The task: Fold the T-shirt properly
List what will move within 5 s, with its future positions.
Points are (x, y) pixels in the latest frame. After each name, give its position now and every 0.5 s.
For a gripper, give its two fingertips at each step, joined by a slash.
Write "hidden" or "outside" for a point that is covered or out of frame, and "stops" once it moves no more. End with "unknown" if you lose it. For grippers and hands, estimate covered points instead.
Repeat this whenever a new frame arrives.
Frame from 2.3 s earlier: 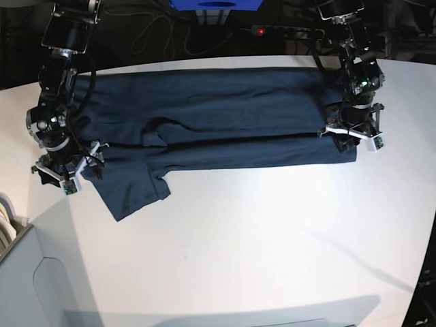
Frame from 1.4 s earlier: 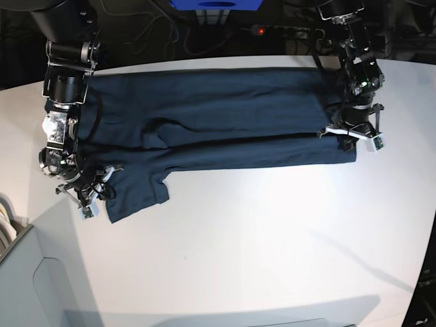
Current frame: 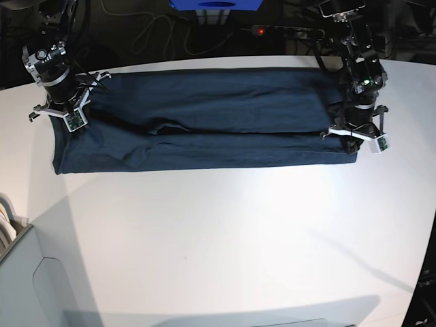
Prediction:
robot's left gripper: (360, 151)/(359, 152) (366, 142)/(365, 143) (365, 138)/(364, 139) (373, 137)/(359, 144) (383, 142)/(366, 150) (380, 134)/(363, 141) stops
robot's right gripper: (79, 133)/(78, 133) (79, 126)/(78, 126) (79, 125)/(78, 125) (77, 123)/(55, 133) (99, 153)/(78, 165) (125, 153)/(107, 164) (129, 149)/(111, 160) (131, 149)/(117, 158) (121, 151)/(120, 152) (118, 142)/(116, 143) (120, 144)/(119, 145)

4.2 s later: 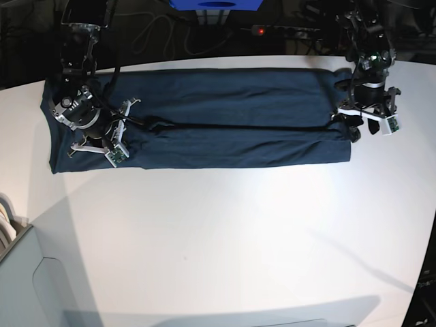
robot's right gripper: (118, 152)/(117, 152) (118, 143)/(117, 143) (122, 146)/(117, 149) (125, 143)/(114, 151) (118, 146)/(117, 147) (121, 149)/(120, 149) (128, 144)/(114, 154) (130, 142)/(116, 151) (121, 147)/(121, 147) (129, 117)/(128, 117) (155, 96)/(155, 97)

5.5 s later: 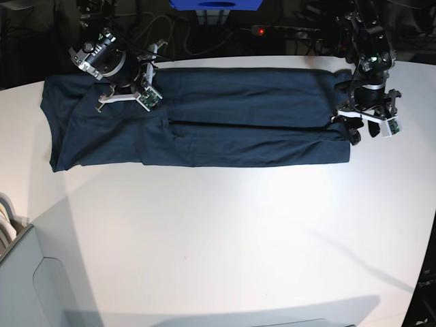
robot's left gripper: (381, 136)/(364, 143) (381, 135)/(364, 142) (381, 134)/(364, 142) (382, 135)/(365, 143) (381, 135)/(364, 142) (376, 134)/(360, 141) (367, 160)/(351, 167) (348, 127)/(332, 134) (380, 121)/(363, 129) (357, 157)/(341, 164) (342, 126)/(326, 132)
robot's right gripper: (149, 102)/(148, 102) (152, 98)/(134, 113) (116, 126)/(96, 139) (116, 129)/(97, 140) (120, 126)/(102, 137) (116, 128)/(98, 139) stops

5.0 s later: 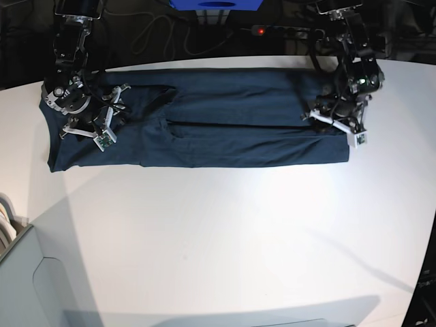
dark blue T-shirt: (196, 118) (196, 118) (196, 118) (196, 118) (196, 118) (196, 118) (196, 118) (193, 123) (166, 122) (151, 121) (148, 121)
robot's left gripper: (342, 126)/(326, 132) (371, 118)/(354, 125) (376, 117)/(362, 129) (369, 113)/(356, 126) (368, 116)/(358, 126) (356, 125)/(347, 132) (355, 131)/(354, 132) (349, 152)/(348, 153) (251, 152)/(249, 152) (187, 148)/(185, 147) (171, 153)/(168, 152)

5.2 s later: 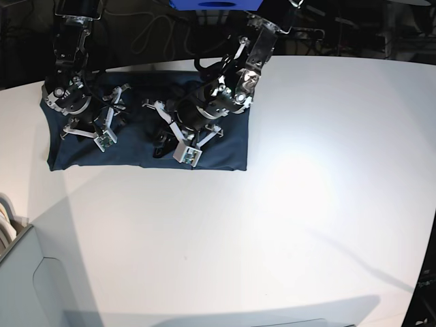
robot's left gripper: (169, 150)/(167, 150) (156, 147)/(154, 146) (155, 156)/(153, 155) (158, 151)/(153, 149) (179, 171)/(160, 164) (210, 137)/(192, 131) (199, 135)/(182, 131) (163, 128)/(163, 128) (218, 147)/(202, 145) (207, 134)/(187, 131) (180, 131)/(179, 131)

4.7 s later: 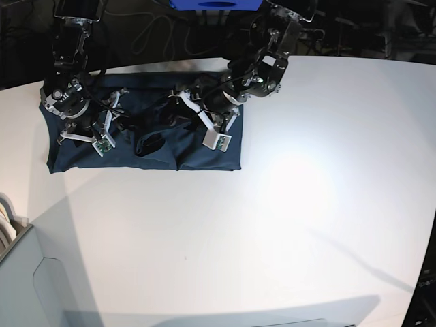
robot's left gripper: (196, 135)/(176, 131) (169, 126)/(168, 126) (153, 119)/(137, 110) (179, 144)/(162, 134) (272, 166)/(254, 167) (287, 157)/(270, 160) (287, 156)/(270, 158) (309, 159)/(292, 164) stops
robot's right gripper: (115, 135)/(97, 146) (115, 135)/(97, 146) (113, 138)/(95, 149) (96, 151)/(77, 160) (139, 152)/(120, 165) (168, 157)/(168, 157) (105, 168)/(104, 169) (53, 157)/(35, 159) (64, 145)/(41, 148) (63, 137)/(40, 140) (65, 136)/(47, 138)

